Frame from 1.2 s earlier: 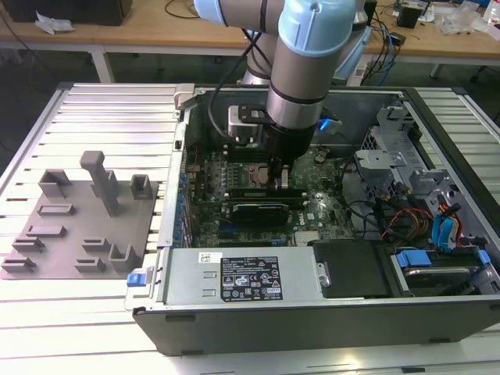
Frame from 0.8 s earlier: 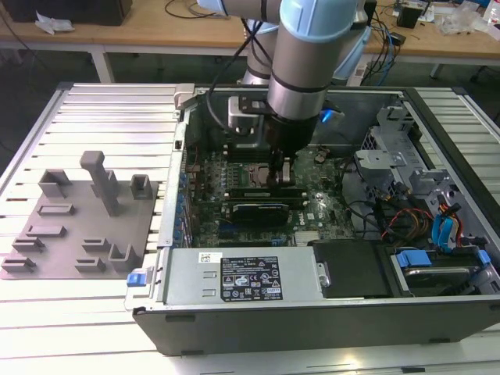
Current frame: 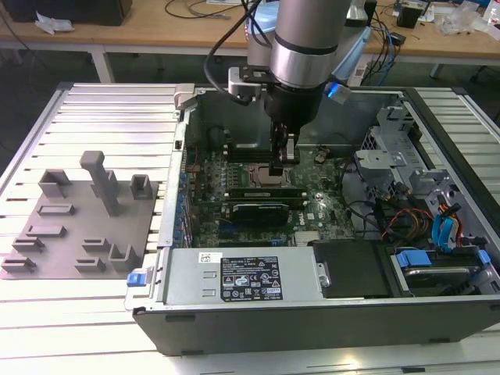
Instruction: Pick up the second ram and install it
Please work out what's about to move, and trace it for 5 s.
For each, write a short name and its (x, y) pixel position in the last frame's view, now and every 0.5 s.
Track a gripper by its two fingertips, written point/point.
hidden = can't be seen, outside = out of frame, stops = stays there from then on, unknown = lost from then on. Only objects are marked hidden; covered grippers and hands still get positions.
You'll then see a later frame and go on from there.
black robot gripper: (276, 174)/(277, 170) (290, 176)/(291, 172) (305, 177)/(305, 173) (301, 185)/(302, 182) (299, 189)/(300, 186) (298, 188)/(299, 185) (285, 189)/(286, 185) (269, 190)/(269, 186) (253, 190)/(253, 186) (249, 190)/(250, 186) (265, 187)/(266, 183)

